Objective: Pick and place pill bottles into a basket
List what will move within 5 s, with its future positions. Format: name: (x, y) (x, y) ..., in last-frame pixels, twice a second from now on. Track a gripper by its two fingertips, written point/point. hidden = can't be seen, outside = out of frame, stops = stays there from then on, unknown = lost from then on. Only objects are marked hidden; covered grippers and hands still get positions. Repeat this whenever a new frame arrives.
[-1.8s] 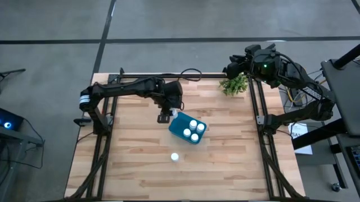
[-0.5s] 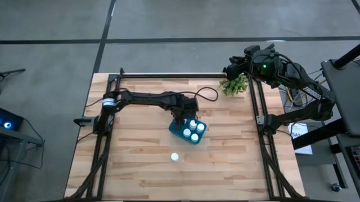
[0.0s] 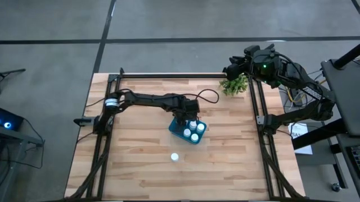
robot's left gripper: (186, 117)/(185, 122) (183, 117)/(182, 124) (184, 114)/(183, 121) (182, 114)/(180, 122) (179, 129)/(176, 137) (176, 141)/(173, 150) (178, 145)/(174, 153) (176, 151)/(173, 159) (178, 155)/(175, 163) stops

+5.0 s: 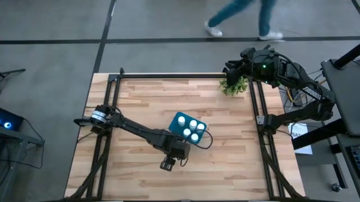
robot's left gripper: (179, 153)/(176, 160) (178, 154)/(175, 161) (177, 155)/(175, 160) (175, 149)/(173, 154) (175, 131)/(174, 137) (176, 123)/(175, 128) (179, 124)/(178, 129) (178, 124)/(178, 129) (179, 123)/(178, 131) (183, 118)/(182, 126) (178, 101)/(178, 112)

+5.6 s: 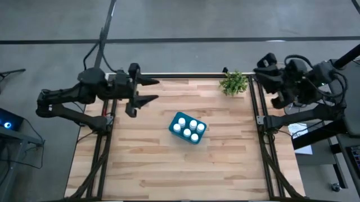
robot's left gripper: (158, 82)/(158, 94) (128, 72)/(128, 83) (109, 79)/(108, 89) (102, 81)/(101, 89) (114, 87)/(114, 94) (129, 92)/(130, 99) (139, 101)/(141, 108) (140, 103)/(143, 111) (142, 105)/(145, 112) stops
robot's right gripper: (253, 73)/(252, 70) (290, 73)/(288, 70) (297, 78)/(295, 76) (294, 85)/(293, 82) (281, 89)/(280, 87) (257, 101)/(257, 98) (230, 113)/(230, 111) (227, 118)/(227, 116) stops

